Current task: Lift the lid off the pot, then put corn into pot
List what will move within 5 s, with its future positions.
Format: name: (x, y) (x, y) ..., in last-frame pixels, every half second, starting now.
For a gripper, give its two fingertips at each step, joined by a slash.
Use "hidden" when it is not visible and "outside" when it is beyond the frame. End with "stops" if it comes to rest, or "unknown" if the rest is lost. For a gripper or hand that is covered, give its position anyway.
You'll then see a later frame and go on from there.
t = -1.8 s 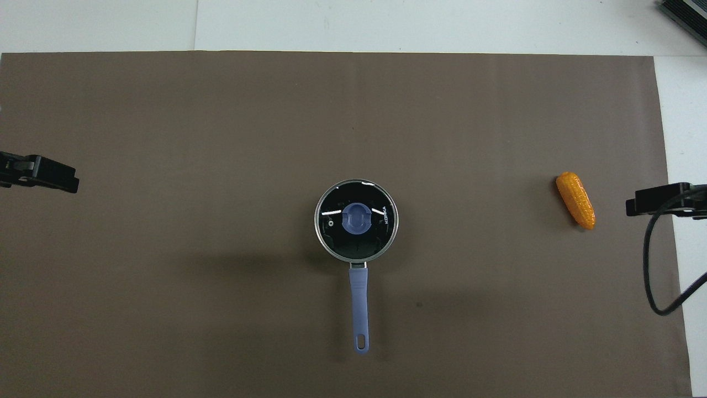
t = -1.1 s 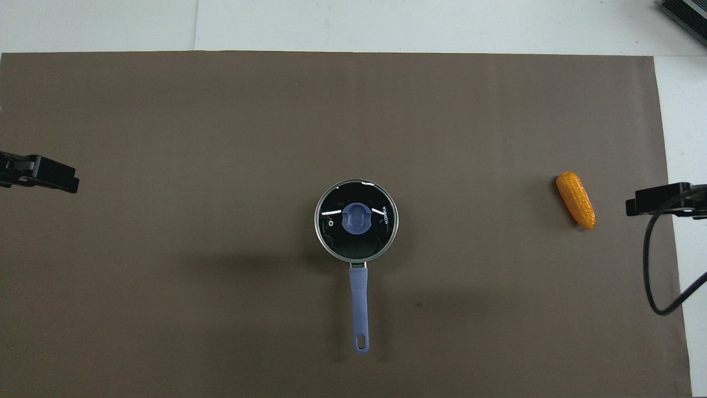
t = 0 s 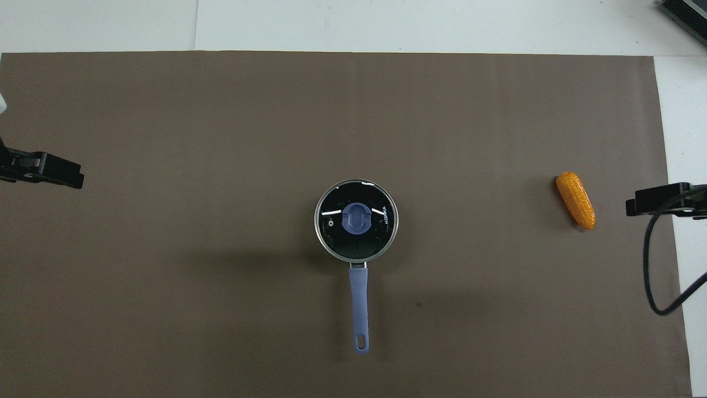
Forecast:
glass lid with blue knob: (356, 220) (356, 220) (356, 220) (356, 220) (356, 220) (356, 220) (356, 220) (356, 220) (356, 220) (355, 219) (330, 210)
robot's left gripper: (72, 179)/(10, 175) (111, 156)/(54, 149) (150, 168)/(99, 158) (203, 179)/(154, 166) (285, 210)/(239, 190) (346, 217)/(304, 201) (363, 213)/(321, 200) (367, 214)/(326, 201) (366, 216)/(326, 204) (361, 213)/(334, 205) (344, 199)/(314, 192)
robot's right gripper: (696, 211)/(633, 208) (696, 211)/(633, 208) (696, 211)/(633, 208) (696, 211)/(633, 208) (697, 214)/(635, 210) outside/(654, 213) (697, 218)/(636, 214) (621, 187)/(572, 190) (593, 171)/(553, 181) (596, 174)/(562, 188) (592, 182)/(558, 196)

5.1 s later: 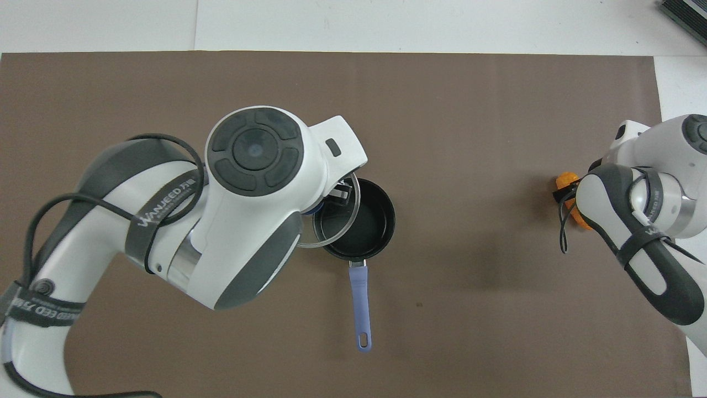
glass lid with blue knob: (319, 207) (261, 179) (156, 184) (132, 219) (113, 248) stops
yellow corn cob: (576, 200) (576, 200) (577, 198) (580, 192) (567, 189) (468, 202) hidden hidden hidden hidden (352, 224)
robot's left gripper: (325, 192)/(292, 185) (245, 164)/(213, 159) (163, 176)/(132, 171) (105, 219)/(77, 214) (114, 243)/(87, 239) (102, 222)/(59, 216) (100, 189)/(54, 184) (131, 172)/(83, 169) (103, 173)/(48, 171) (78, 193)/(16, 190) (76, 193)/(14, 190)
robot's right gripper: (592, 182)/(558, 196) (584, 186)/(559, 198) (578, 186)/(565, 192) (600, 168)/(584, 174) (571, 173)/(552, 178) (451, 204)/(432, 205) (380, 201)/(361, 202) (355, 204)/(338, 205) (361, 216)/(344, 217) stops

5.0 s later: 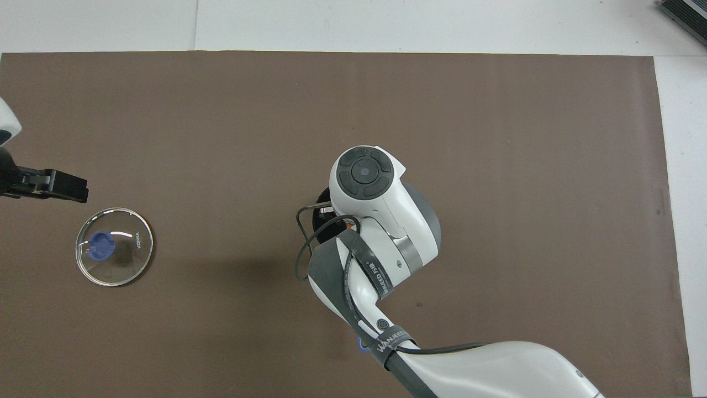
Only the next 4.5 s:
robot's left gripper: (76, 193)/(13, 190) (74, 193)/(12, 191) (76, 195)/(13, 192) (82, 196)/(21, 196) (74, 196)/(11, 197) (67, 187)/(3, 189) (63, 188)/outside stops
robot's right gripper: (360, 210)/(343, 212) (359, 213)/(343, 214) (375, 210)/(335, 215) (436, 174)/(390, 176) (553, 150)/(498, 148) (664, 185)/(602, 183) (687, 199)/(625, 194) (674, 200)/(612, 193) (683, 193)/(620, 188) (684, 193)/(621, 188)

